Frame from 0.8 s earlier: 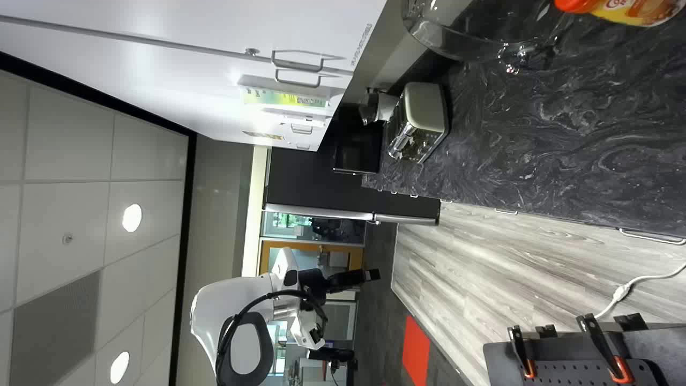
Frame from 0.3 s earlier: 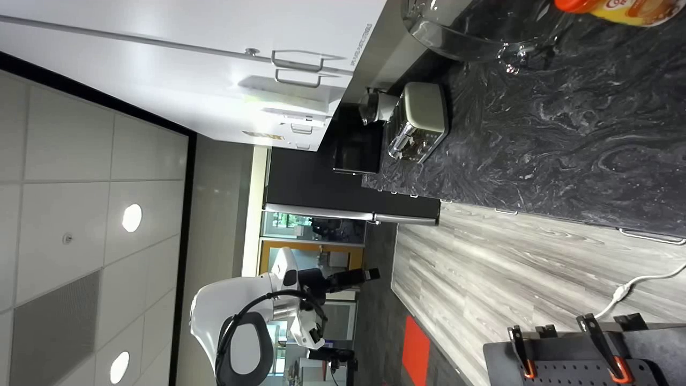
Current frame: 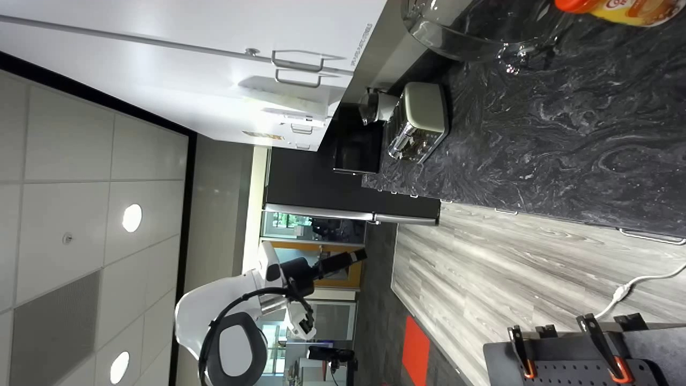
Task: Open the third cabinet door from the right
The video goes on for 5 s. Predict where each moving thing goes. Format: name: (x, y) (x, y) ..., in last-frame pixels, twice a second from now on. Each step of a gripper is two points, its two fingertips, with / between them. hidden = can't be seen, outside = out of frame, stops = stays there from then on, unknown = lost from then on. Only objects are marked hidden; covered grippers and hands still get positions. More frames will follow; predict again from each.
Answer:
white cabinet door with metal handle: (180, 64) (180, 64) (180, 64) (180, 64) (180, 64) (180, 64) (180, 64) (180, 64) (180, 65) (178, 73) (177, 80)
gripper: (365, 254)/(351, 261) (306, 184)/(304, 198) (295, 129)/(298, 148) (295, 124)/(298, 142) (270, 104)/(276, 123) (269, 87)/(275, 107) (278, 83)/(283, 103) (279, 76)/(285, 97) (280, 73)/(284, 88) (285, 73)/(286, 77) (284, 86)/(285, 88)

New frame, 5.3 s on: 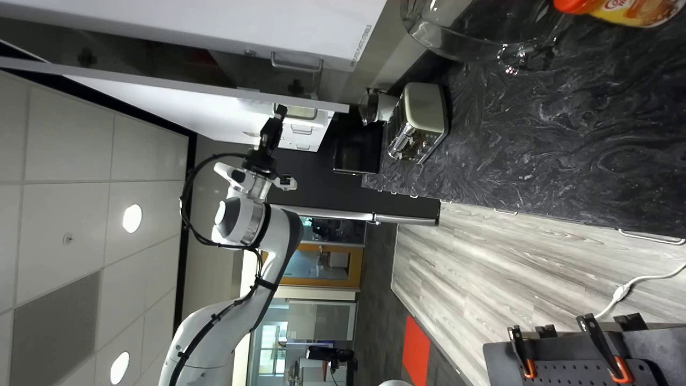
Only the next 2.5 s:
white cabinet door with metal handle: (176, 85) (177, 103) (177, 121) (179, 137) (183, 141) (185, 143)
gripper: (283, 107)/(283, 109) (281, 147)/(281, 148) (281, 185)/(281, 186) (282, 190)/(288, 196) (271, 214)/(281, 222) (255, 213)/(266, 220)

